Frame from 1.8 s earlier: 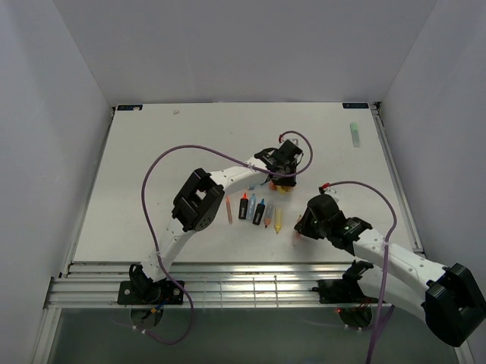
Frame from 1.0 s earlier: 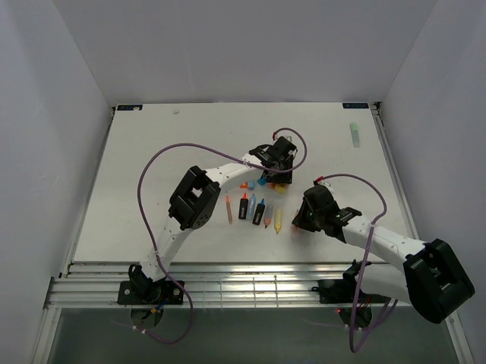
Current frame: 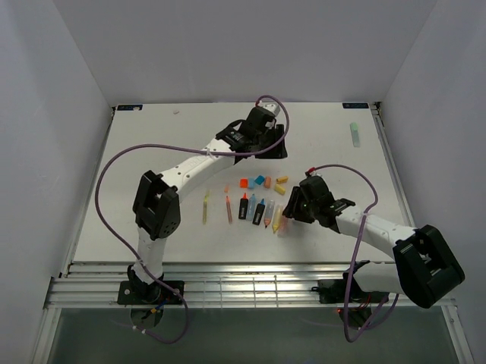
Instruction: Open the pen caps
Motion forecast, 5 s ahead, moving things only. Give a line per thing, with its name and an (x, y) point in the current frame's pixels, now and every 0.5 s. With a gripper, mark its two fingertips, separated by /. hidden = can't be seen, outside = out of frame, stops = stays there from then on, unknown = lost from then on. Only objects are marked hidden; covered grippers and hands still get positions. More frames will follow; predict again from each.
green highlighter body: (355, 137) hidden hidden hidden hidden hidden (279, 162) (277, 199) (274, 215) stops
green highlighter cap: (354, 127) (354, 127) hidden hidden hidden hidden (278, 144) (272, 181) (267, 198) stops
robot's left gripper: (274, 155)/(286, 155) (245, 153)/(258, 153) (234, 185)/(246, 186) (241, 192)/(251, 194) (241, 195)/(252, 196) (240, 198)/(250, 199) (241, 203)/(249, 204) (240, 198)/(248, 198) (249, 202)/(257, 199) (257, 198)/(266, 194) (265, 195)/(269, 193)
robot's right gripper: (284, 212)/(293, 215) (317, 159)/(332, 164) (335, 137)/(356, 140) (352, 124)/(368, 127) (348, 134)/(360, 135) (352, 137)/(356, 138) (291, 138)/(296, 139) (271, 197)/(275, 196) (269, 211)/(273, 210) (265, 211)/(269, 210) (265, 211)/(269, 210)

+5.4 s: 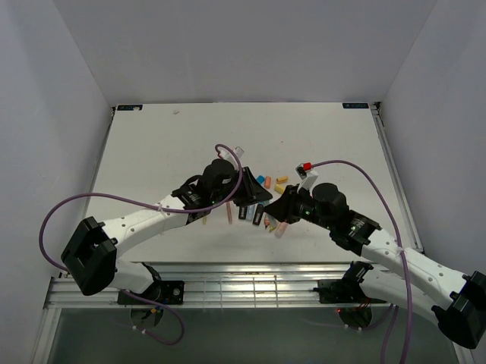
green highlighter body: (271, 215) (271, 214) (273, 215) (284, 222) (296, 227) (301, 230) (298, 228) (296, 228) stops
robot's left gripper: (268, 198)/(271, 196) (269, 197)/(272, 196) (271, 190)/(274, 189) (264, 135)/(268, 134) (252, 175)/(256, 174) (261, 186)/(264, 186) (270, 180)/(273, 179) (284, 178)/(287, 178) (300, 183)/(304, 183) (295, 185)/(299, 185) (293, 187)/(297, 187)
robot's right gripper: (265, 208)/(269, 207) (262, 208)/(267, 207) (264, 204)/(269, 204) (275, 230)/(279, 229) (292, 227)/(297, 228) (298, 226)/(304, 228) (296, 224)/(302, 225) (292, 224)/(302, 227) (301, 219)/(310, 222) (306, 218)/(316, 221) (307, 218)/(317, 222)

